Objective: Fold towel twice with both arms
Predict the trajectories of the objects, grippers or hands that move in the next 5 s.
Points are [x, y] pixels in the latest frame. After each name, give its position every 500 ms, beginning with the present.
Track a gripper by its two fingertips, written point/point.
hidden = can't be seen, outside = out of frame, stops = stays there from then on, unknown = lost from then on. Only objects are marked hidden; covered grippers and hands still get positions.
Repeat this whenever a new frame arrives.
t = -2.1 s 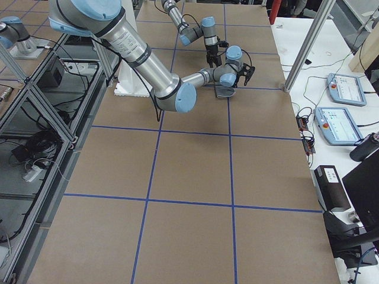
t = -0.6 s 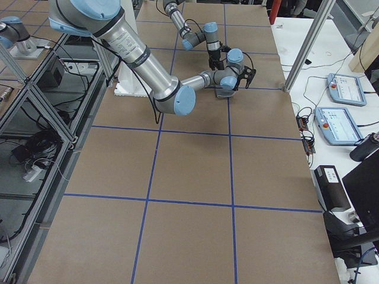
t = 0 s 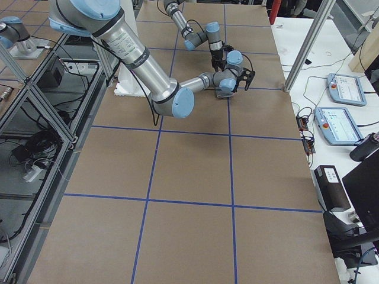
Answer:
robot's left gripper: [217, 74]/[223, 76] [219, 76]/[226, 78] [222, 76]/[229, 78] [228, 74]/[235, 76] [234, 69]/[241, 71] [239, 62]/[247, 64] [240, 60]/[248, 62] stops
robot's right gripper: [242, 79]/[236, 90] [242, 79]/[236, 91] [242, 79]/[236, 91] [243, 79]/[237, 91] [239, 82]/[234, 94] [229, 88]/[223, 100] [225, 86]/[219, 97] [222, 87]/[217, 98] [223, 88]/[218, 99] [223, 88]/[219, 99] [222, 91]/[220, 96]

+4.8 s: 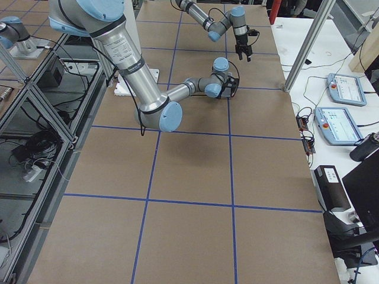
gray and pink towel: [224, 87] [227, 88] [230, 90] [230, 95] [227, 98] [217, 94] [211, 92] [206, 90] [201, 87] stops
robot's left gripper: [241, 60]/[248, 61] [241, 59]/[249, 61] [242, 59]/[249, 61] [242, 58]/[250, 59] [243, 56]/[251, 58] [244, 56]/[251, 58] [244, 55]/[251, 57] [244, 55]/[251, 57] [244, 55]/[251, 57] [241, 55]/[248, 56] [229, 53]/[237, 53]
robot's right gripper: [223, 89]/[219, 98] [222, 93]/[221, 95] [228, 95]/[228, 95] [234, 98]/[234, 99] [223, 99]/[223, 99] [205, 88]/[205, 88] [193, 78]/[193, 78] [191, 74]/[191, 74] [193, 72]/[191, 75] [201, 61]/[194, 72] [217, 62]/[211, 75]

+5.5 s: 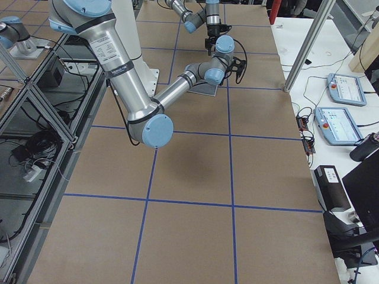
robot's left gripper: [206, 57]/[215, 57] [188, 68]/[196, 69] [183, 72]/[190, 74] [181, 74]/[187, 77] [181, 76]/[187, 78] [182, 77]/[186, 79] [183, 78]/[185, 79] [183, 78]/[185, 79] [185, 78]/[185, 79] [190, 77]/[190, 77] [199, 77]/[199, 77]
robot's right gripper: [228, 70]/[223, 84] [230, 74]/[225, 88] [231, 74]/[226, 88] [231, 74]/[226, 88] [232, 75]/[227, 88] [232, 75]/[227, 89] [232, 77]/[227, 90] [232, 78]/[227, 91] stops

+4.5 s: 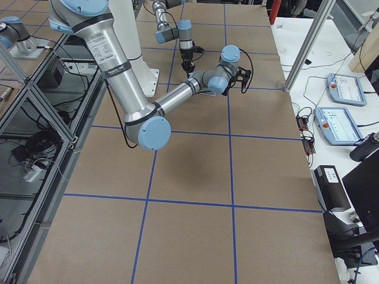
gray and pink towel: [201, 86] [204, 86] [207, 86] [209, 86] stops
robot's left gripper: [190, 78]/[190, 78] [199, 76]/[199, 76] [205, 79]/[205, 79] [210, 79]/[210, 79] [214, 81]/[214, 82] [215, 82]/[215, 82] [215, 82]/[215, 82] [216, 83]/[216, 83] [217, 81]/[219, 82] [215, 78]/[226, 78] [223, 71]/[235, 71]

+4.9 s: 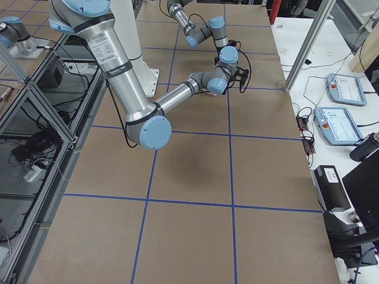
robot's left gripper: [222, 73]/[233, 72] [224, 65]/[235, 66] [224, 62]/[234, 63] stops
robot's right gripper: [230, 79]/[225, 92] [224, 76]/[220, 90] [218, 76]/[219, 89] [219, 79]/[223, 91] [219, 81]/[222, 91] [217, 84]/[219, 91] [215, 88]/[217, 92] stops

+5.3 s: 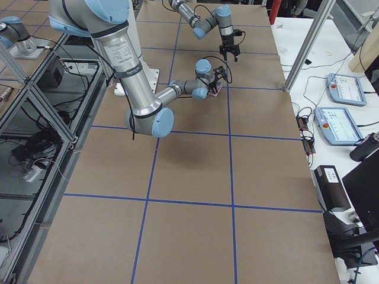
robot's left gripper: [226, 60]/[235, 61] [226, 60]/[235, 61] [226, 60]/[235, 61] [226, 60]/[235, 62] [226, 60]/[236, 61] [228, 57]/[238, 58] [236, 44]/[243, 46] [243, 18]/[244, 23] outside/[238, 2] outside outside
robot's right gripper: [215, 87]/[216, 91] [214, 87]/[216, 90] [217, 89]/[217, 89] [218, 90]/[219, 90] [220, 86]/[221, 90] [222, 77]/[225, 89] [233, 78]/[236, 91] [244, 92]/[250, 104] [242, 111]/[250, 123] [236, 133]/[243, 148] [236, 153]/[238, 172]

